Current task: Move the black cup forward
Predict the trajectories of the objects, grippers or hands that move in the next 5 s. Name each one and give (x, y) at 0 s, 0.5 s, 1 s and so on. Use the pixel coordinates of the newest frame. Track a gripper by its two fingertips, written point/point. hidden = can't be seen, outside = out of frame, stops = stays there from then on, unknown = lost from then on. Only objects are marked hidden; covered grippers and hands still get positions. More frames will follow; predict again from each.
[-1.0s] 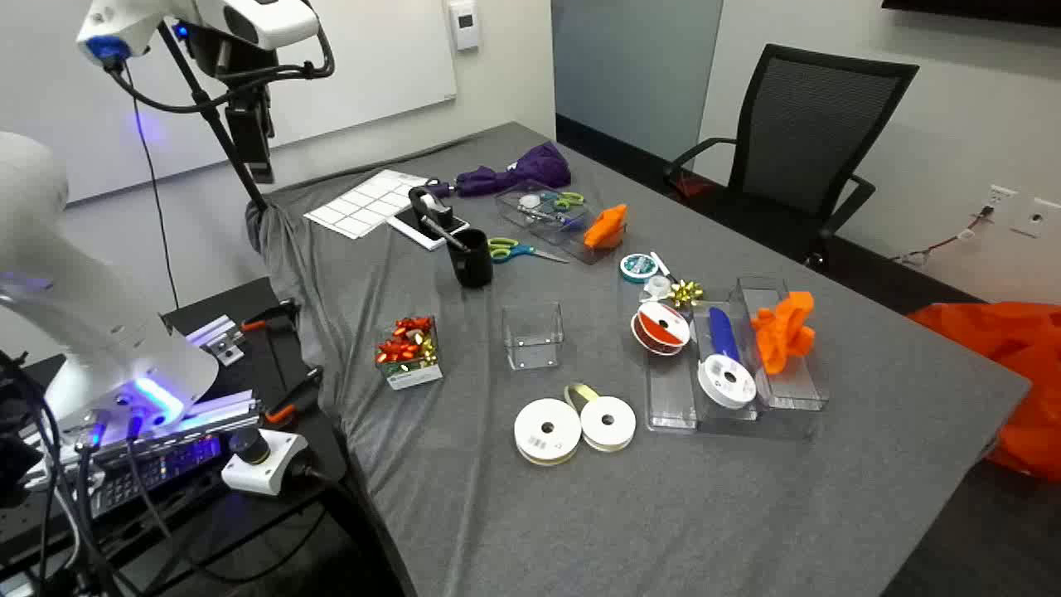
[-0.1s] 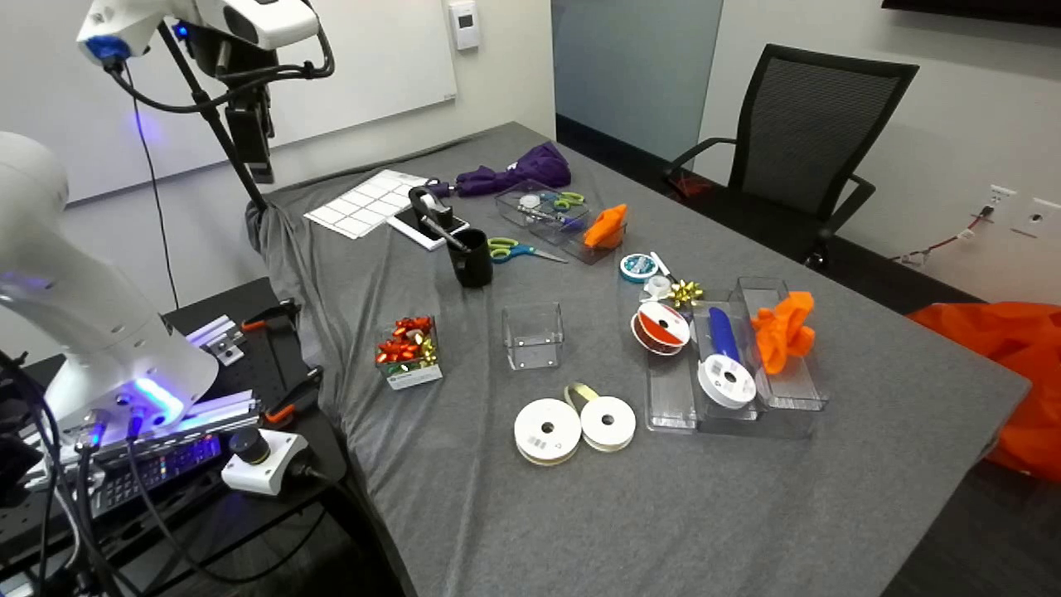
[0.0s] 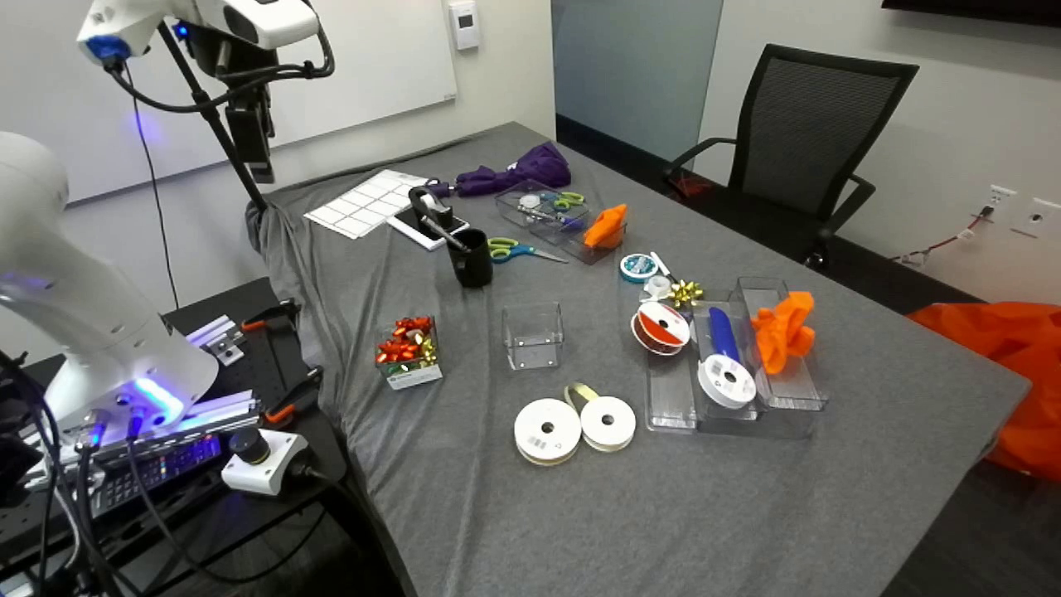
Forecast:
gripper: (268, 179)/(268, 138) (312, 172)/(315, 130) (362, 175)/(370, 137) (398, 190)/(414, 155) (427, 211)/(446, 179) (434, 221)/(455, 191) (441, 236)/(462, 207) (443, 263)/(465, 236) (446, 271)/(468, 244) (455, 271)/(466, 258) (460, 268)/(462, 267)

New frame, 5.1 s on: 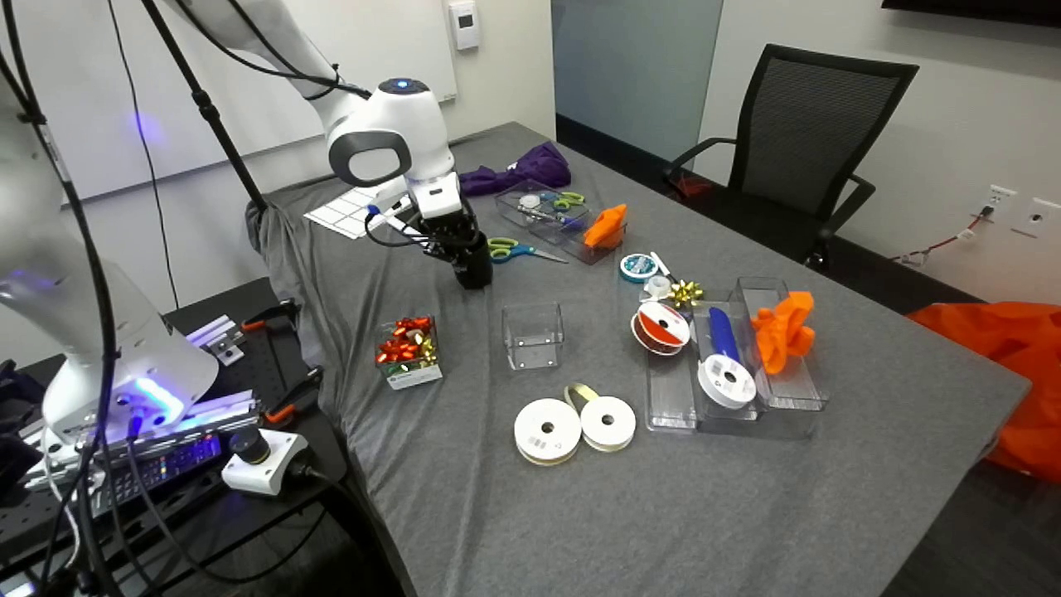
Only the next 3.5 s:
black cup: (471, 260) (474, 256) (492, 239) (521, 222) (544, 215) (558, 226) (565, 250) (579, 274)
gripper: (460, 268)/(462, 267) (462, 265)/(464, 263) (478, 249)/(480, 247) (504, 225)/(506, 223) (536, 218)/(538, 217) (539, 221)/(542, 220) (549, 255)/(551, 254) (563, 280)/(565, 278)

